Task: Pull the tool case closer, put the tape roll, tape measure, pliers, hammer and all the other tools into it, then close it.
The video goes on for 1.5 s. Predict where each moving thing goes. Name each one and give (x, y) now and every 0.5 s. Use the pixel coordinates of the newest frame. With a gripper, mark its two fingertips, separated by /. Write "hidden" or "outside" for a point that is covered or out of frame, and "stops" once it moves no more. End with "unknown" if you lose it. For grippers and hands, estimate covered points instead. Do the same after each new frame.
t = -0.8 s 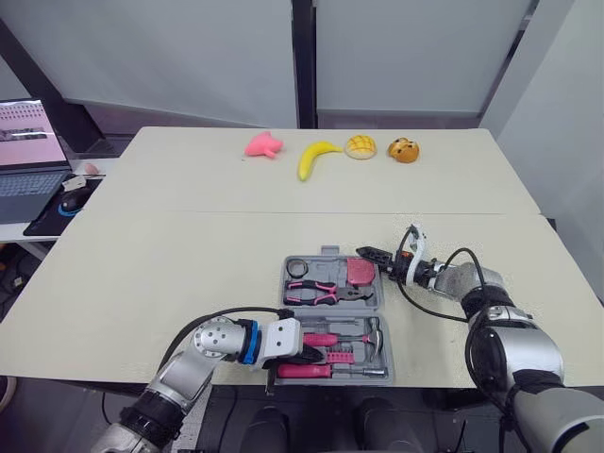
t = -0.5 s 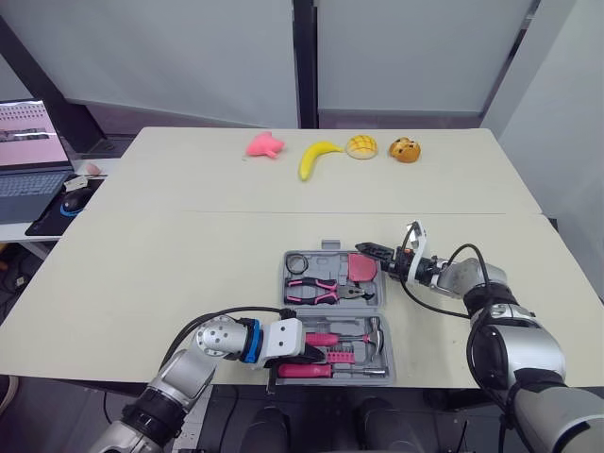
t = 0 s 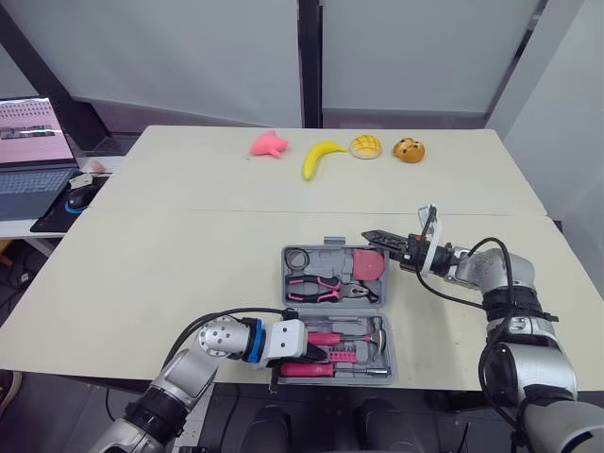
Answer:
grey tool case: (337, 315) (334, 316) (337, 331) (335, 341)
pink tape measure: (368, 264) (368, 267) (375, 299) hidden
left gripper: (328, 355)/(327, 358) (301, 335)/(300, 338) (225, 336)/(225, 339) (212, 277)/(223, 301)
right gripper: (361, 233)/(363, 237) (365, 233)/(369, 243) (373, 271)/(375, 274) (415, 267)/(408, 294)

